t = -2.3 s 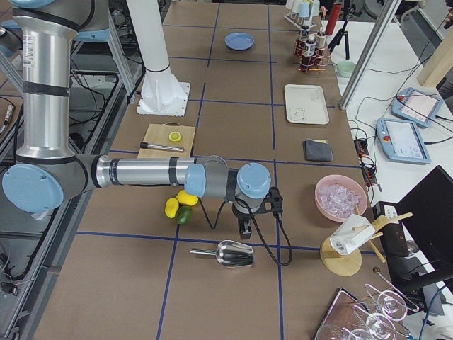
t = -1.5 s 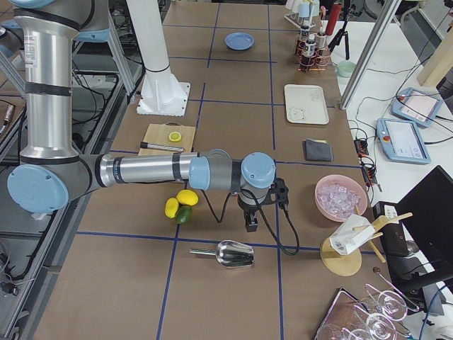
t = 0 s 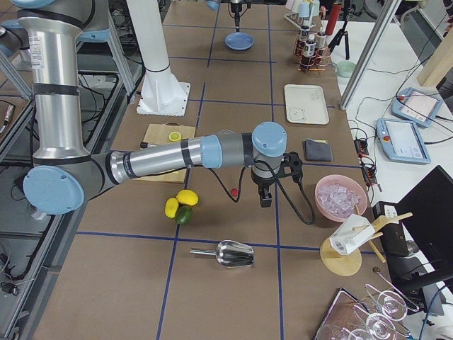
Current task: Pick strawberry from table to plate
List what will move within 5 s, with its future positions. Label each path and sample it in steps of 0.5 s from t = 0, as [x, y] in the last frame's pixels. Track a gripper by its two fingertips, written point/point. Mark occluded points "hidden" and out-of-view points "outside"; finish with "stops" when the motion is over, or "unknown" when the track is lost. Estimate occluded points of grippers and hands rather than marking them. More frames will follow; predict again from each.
blue plate: [239, 41] [239, 41] [239, 41] [239, 41] [239, 41] [246, 37] [255, 33] [264, 45] [258, 62] [246, 80] [236, 95]
robot's left gripper: [237, 30]/[237, 34] [237, 33]/[237, 37] [237, 35]/[236, 38] [237, 37]/[237, 38] [237, 37]/[237, 38] [237, 35]/[237, 35] [251, 26]/[251, 26] [263, 32]/[263, 32] [246, 63]/[246, 64] [233, 81]/[233, 81] [228, 85]/[230, 86]
robot's right gripper: [261, 176]/[265, 200] [261, 176]/[265, 200] [260, 176]/[265, 199] [260, 175]/[265, 199] [261, 175]/[265, 199] [261, 174]/[265, 198] [261, 170]/[264, 193] [259, 157]/[260, 179] [260, 150]/[261, 171] [260, 146]/[260, 165] [259, 146]/[259, 165]

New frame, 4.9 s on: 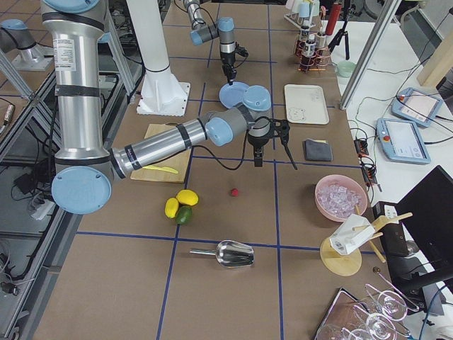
small red strawberry: [234, 192] [234, 192] [234, 192] [234, 192] [234, 192] [235, 192] [235, 192] [236, 184] [238, 176] [249, 136] [248, 108]
robot's left gripper: [229, 85]/[230, 86] [231, 76]/[237, 79] [247, 55]/[253, 59] [250, 51]/[257, 55] [250, 51]/[257, 55] [250, 51]/[257, 55] [251, 51]/[257, 55] [251, 51]/[257, 55] [253, 48]/[260, 51] [261, 39]/[265, 44] [266, 28]/[267, 35]
robot's right gripper: [259, 146]/[259, 165] [253, 152]/[253, 172] [244, 161]/[244, 179] [239, 175]/[239, 193] [237, 181]/[237, 198] [236, 182]/[237, 196] [236, 185]/[236, 195] [236, 188]/[236, 193] [238, 176]/[238, 181] [251, 135]/[252, 140] [249, 98]/[249, 103]

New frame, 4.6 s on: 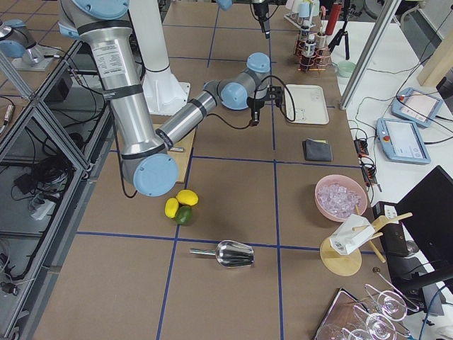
small red strawberry: [253, 123] [246, 102] [241, 98] [236, 97] stops
robot's left gripper: [263, 35]/[266, 41] [266, 26]/[266, 33] [269, 13]/[267, 21] [270, 9]/[267, 18] [269, 8]/[267, 17] [269, 9]/[267, 18] [269, 9]/[267, 18] [269, 9]/[267, 18] [269, 7]/[266, 16] outside/[265, 2] outside
robot's right gripper: [254, 122]/[254, 127] [246, 94]/[245, 98] [238, 93]/[237, 97] [235, 95]/[235, 98] [236, 94]/[236, 98] [238, 95]/[238, 99] [239, 95]/[239, 99] [240, 88]/[239, 98] [249, 85]/[250, 95] [259, 107]/[263, 120] [255, 156]/[262, 175]

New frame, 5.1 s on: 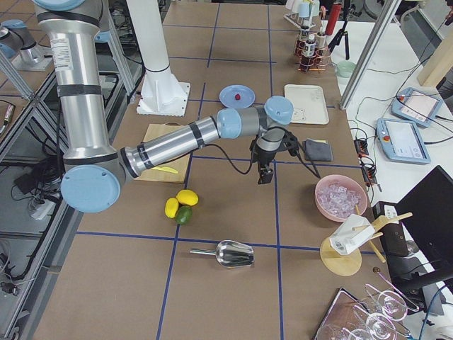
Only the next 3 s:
robot's right gripper: [253, 163]/[260, 183] [246, 188]/[252, 211] [247, 200]/[253, 223] [236, 214]/[239, 240] [233, 222]/[233, 249] stops

